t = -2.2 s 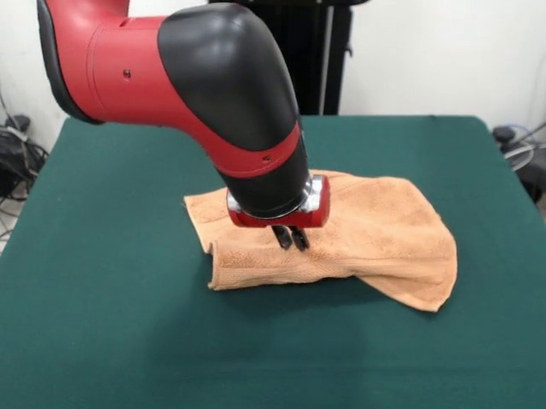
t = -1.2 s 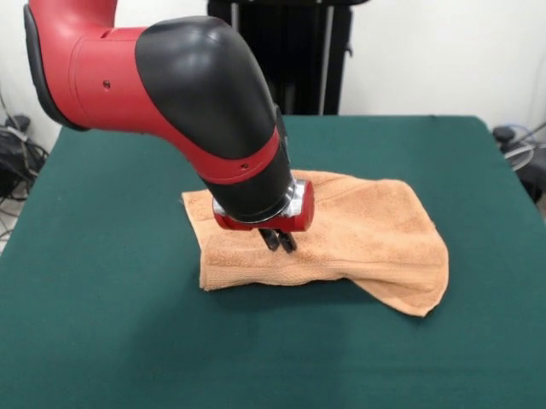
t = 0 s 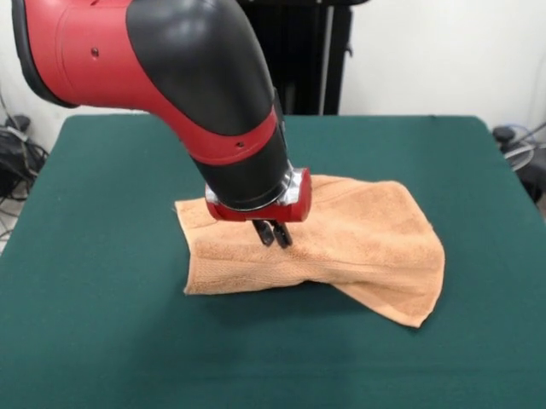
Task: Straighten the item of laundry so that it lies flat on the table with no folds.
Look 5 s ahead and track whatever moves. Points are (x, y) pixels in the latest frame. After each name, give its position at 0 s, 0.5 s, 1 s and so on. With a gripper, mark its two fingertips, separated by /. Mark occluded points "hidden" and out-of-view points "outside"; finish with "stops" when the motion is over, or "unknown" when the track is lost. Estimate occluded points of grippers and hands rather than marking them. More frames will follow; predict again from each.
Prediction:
orange towel: (317, 245) (317, 245) (316, 246) (313, 251) (309, 259) (308, 262) (306, 265) (302, 273) stops
gripper: (280, 246)/(280, 246) (279, 245)/(279, 245) (281, 243)/(281, 243) (284, 235)/(284, 235) (282, 229)/(282, 229) (281, 231)/(281, 231) (287, 231)/(276, 231) (299, 230)/(263, 231) (299, 231)/(262, 232) (321, 249)/(284, 249) (348, 226)/(313, 227)

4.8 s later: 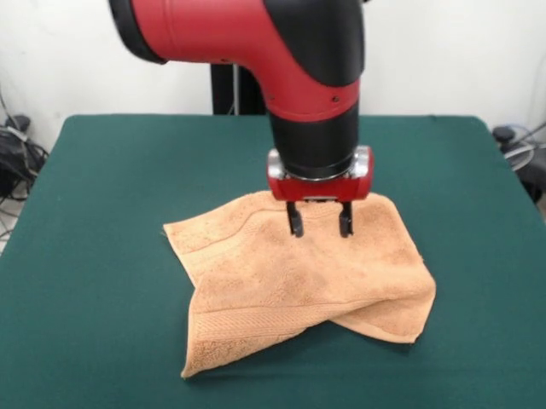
gripper: (340, 238)/(304, 239) (350, 217)/(315, 218) (346, 211)/(312, 212) (353, 194)/(320, 195) (368, 183)/(334, 185) (372, 182)/(338, 184) (373, 182)/(338, 184) (378, 184)/(344, 186) (376, 194)/(343, 195) (373, 212)/(341, 213) (369, 208)/(337, 208)

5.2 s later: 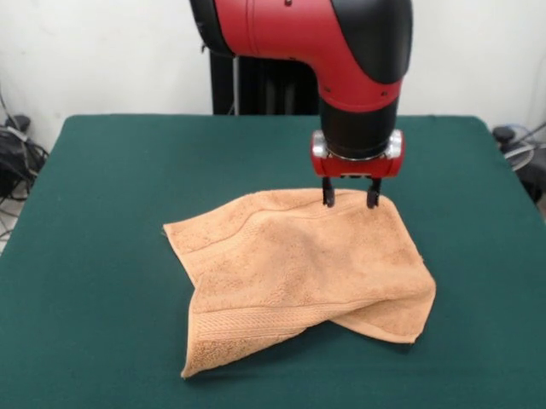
gripper: (368, 206)/(337, 206) (374, 204)/(342, 205) (375, 198)/(343, 198) (381, 191)/(351, 191) (394, 181)/(365, 182) (394, 183)/(365, 183) (383, 189)/(354, 188) (387, 195)/(358, 194) (399, 190)/(370, 189) (397, 193)/(369, 192) (392, 195)/(363, 193)

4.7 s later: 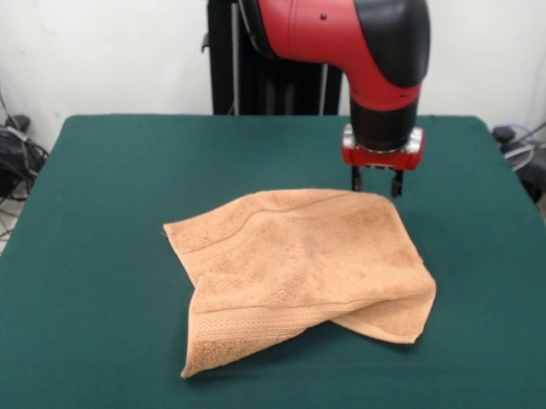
orange towel: (302, 273) (302, 273) (301, 273) (301, 273) (301, 273) (301, 273) (301, 273) (302, 273) (314, 261) (327, 248) (328, 245)
gripper: (393, 194)/(365, 193) (392, 195)/(363, 193) (391, 200)/(362, 198) (384, 205)/(357, 202) (384, 205)/(357, 202) (376, 204)/(361, 203) (368, 204)/(367, 204) (369, 203)/(369, 203) (382, 181)/(381, 181) (399, 156)/(399, 156) (396, 156)/(395, 156)

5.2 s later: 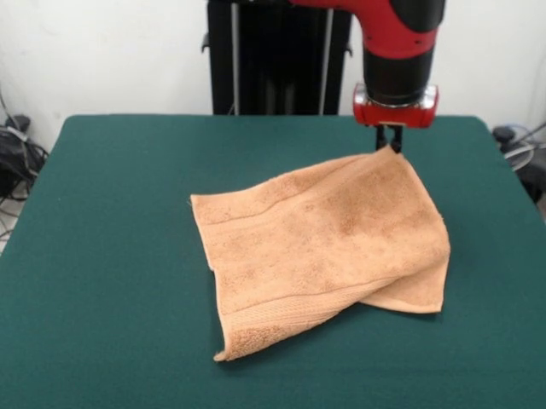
orange towel: (326, 245) (322, 247) (313, 250) (309, 249) (309, 245) (320, 234) (339, 222) stops
gripper: (390, 157)/(390, 157) (387, 159)/(387, 159) (374, 170)/(374, 170) (355, 172)/(355, 172) (357, 159)/(357, 159) (381, 150)/(381, 150) (405, 145)/(404, 145) (415, 147)/(390, 143) (417, 144)/(390, 139) (417, 147)/(390, 143) (422, 160)/(395, 156)

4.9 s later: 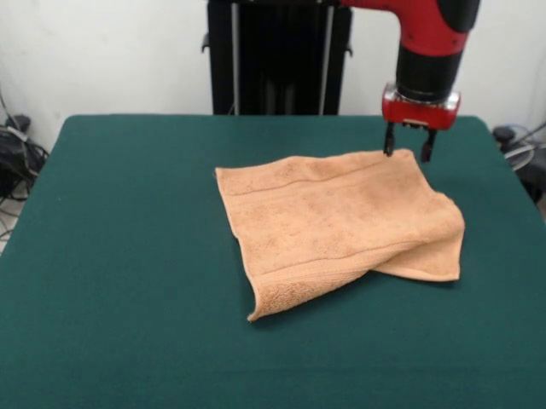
gripper: (421, 160)/(394, 156) (429, 158)/(401, 154) (432, 145)/(404, 140) (442, 141)/(411, 137) (455, 158)/(422, 155) (454, 170)/(421, 166) (445, 181)/(413, 176) (443, 185)/(411, 181) (442, 186)/(410, 181) (453, 182)/(421, 178) (468, 183)/(435, 179)

